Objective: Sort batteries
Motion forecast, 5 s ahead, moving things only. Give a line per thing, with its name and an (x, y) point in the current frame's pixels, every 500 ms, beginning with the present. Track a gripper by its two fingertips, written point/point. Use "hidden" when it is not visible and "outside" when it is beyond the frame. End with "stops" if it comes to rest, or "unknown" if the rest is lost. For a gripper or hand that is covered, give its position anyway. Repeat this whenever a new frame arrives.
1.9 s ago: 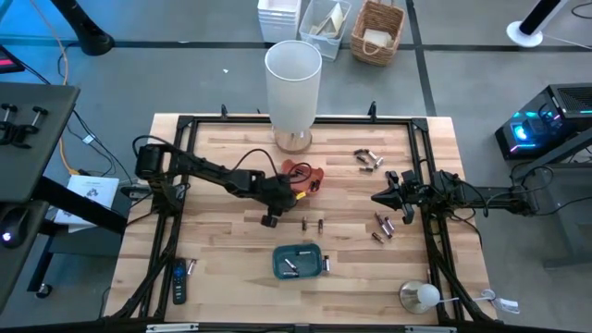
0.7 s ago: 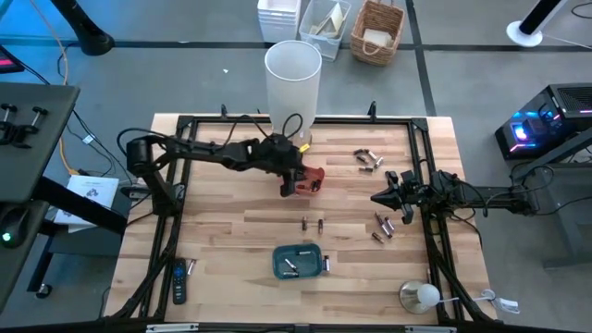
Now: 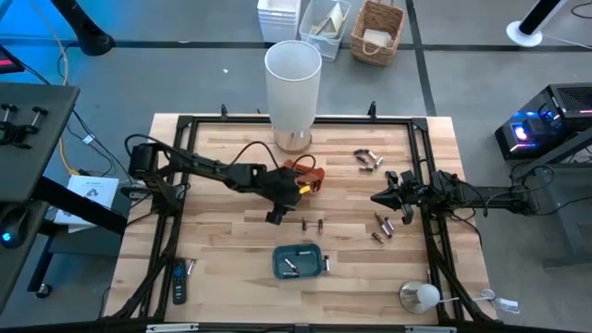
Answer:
black and copper battery: (304, 224) hidden hidden hidden (306, 211) (306, 211) (306, 211) (306, 210) (306, 210) hidden hidden
robot's left gripper: (299, 200)/(295, 211) (310, 226)/(301, 234) (306, 225)/(300, 230) (304, 220)/(304, 220) (304, 212)/(304, 212) (281, 178)/(281, 178) (268, 163)/(268, 163) (266, 148)/(266, 148) (268, 159)/(268, 159) stops
robot's right gripper: (371, 199)/(371, 199) (371, 199)/(371, 199) (371, 199)/(371, 199) (371, 199)/(371, 199) (371, 199)/(371, 199) (371, 199)/(371, 199) (381, 164)/(381, 164) (336, 201)/(336, 201) (319, 223)/(325, 219) (317, 219)/(327, 216) (317, 227)/(326, 225)

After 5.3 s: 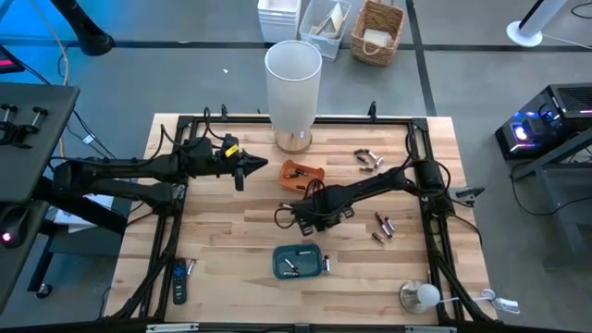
black and copper battery: hidden (306, 210) (306, 210) (306, 210) hidden hidden hidden (302, 180) stops
robot's right gripper: (322, 227)/(325, 226) (308, 173)/(309, 173) (302, 177)/(308, 171) (307, 214)/(308, 205) (307, 213)/(309, 204) (312, 216)/(312, 214) (308, 174)/(310, 171) (328, 200)/(332, 191) (370, 237)/(376, 230) (376, 243)/(382, 235) (340, 239)/(340, 237)

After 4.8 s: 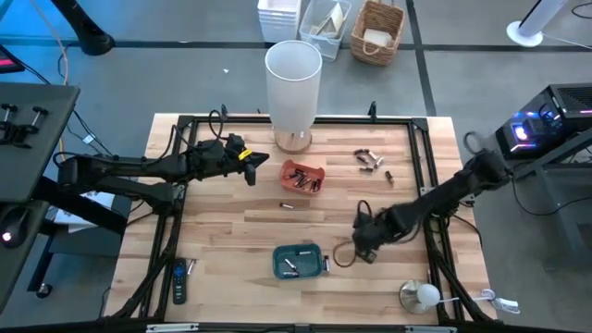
robot's left gripper: (269, 156)/(269, 156) (268, 158)/(268, 158) (268, 158)/(268, 158) (267, 160)/(267, 160) (266, 162)/(266, 162) (265, 162)/(265, 162) (265, 163)/(265, 163) (265, 163)/(265, 163) (263, 164)/(263, 164) (260, 168)/(260, 168) (258, 172)/(258, 172)
robot's right gripper: (367, 241)/(368, 240) (315, 252)/(315, 250) (312, 259)/(312, 247) (336, 274)/(339, 264) (328, 259)/(335, 251) (326, 263)/(333, 256) (333, 265)/(341, 259) (330, 266)/(339, 260) (328, 267)/(336, 261) (318, 276)/(326, 272) (321, 280)/(329, 279)

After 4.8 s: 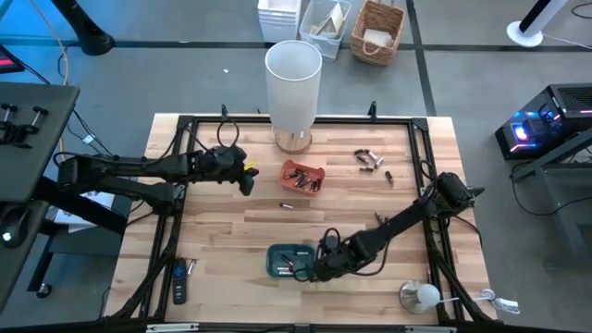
robot's left gripper: (258, 172)/(258, 172) (258, 172)/(258, 172) (258, 173)/(258, 173) (260, 186)/(260, 186) stops
robot's right gripper: (318, 276)/(327, 274) (316, 281)/(324, 281) (308, 280)/(315, 276) (303, 296)/(303, 296) (300, 283)/(300, 283) (314, 284)/(314, 284) (313, 284)/(313, 284) (314, 279)/(321, 272) (318, 275)/(325, 268) (315, 278)/(323, 271) (320, 276)/(328, 270)

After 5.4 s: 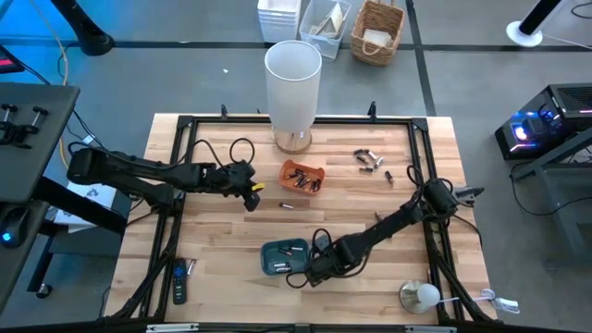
black and copper battery: hidden (349, 265) (355, 269) (364, 274) (369, 277) (369, 277) (365, 275) (360, 272) (356, 270) (351, 267) (349, 266)
robot's left gripper: (262, 188)/(262, 188) (269, 187)/(269, 187) (262, 162)/(262, 162) (262, 175)/(262, 175) (264, 173)/(264, 173) (264, 173)/(264, 173) (264, 170)/(264, 170) (260, 148)/(260, 148) (256, 136)/(256, 136) (253, 124)/(253, 124) (255, 124)/(255, 124)
robot's right gripper: (327, 268)/(332, 265) (330, 258)/(331, 258) (301, 205)/(302, 204) (290, 260)/(290, 258) (299, 263)/(303, 252) (365, 175)/(376, 173) (374, 162)/(384, 164) (371, 165)/(380, 169) (378, 166)/(382, 168) (376, 156)/(378, 156) (319, 178)/(320, 178)

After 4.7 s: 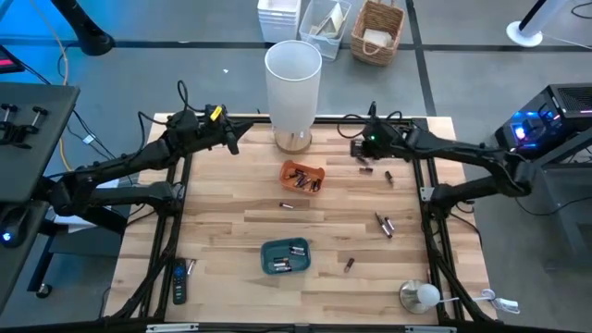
black and copper battery: (280, 261) (280, 260) (280, 259) (279, 258) (277, 255) (275, 252) (275, 250) (275, 250) (275, 250) (275, 250) hidden
robot's left gripper: (253, 122)/(253, 122) (255, 125)/(255, 125) (255, 127)/(255, 127) (256, 130)/(256, 130) stops
robot's right gripper: (362, 149)/(363, 150) (309, 221)/(310, 221) (295, 263)/(295, 262) (296, 247)/(297, 236) (281, 207)/(282, 197) (282, 210)/(284, 200) (283, 218)/(286, 210) (275, 205)/(276, 197) (281, 211)/(282, 202) (287, 213)/(288, 207) (273, 206)/(273, 205)

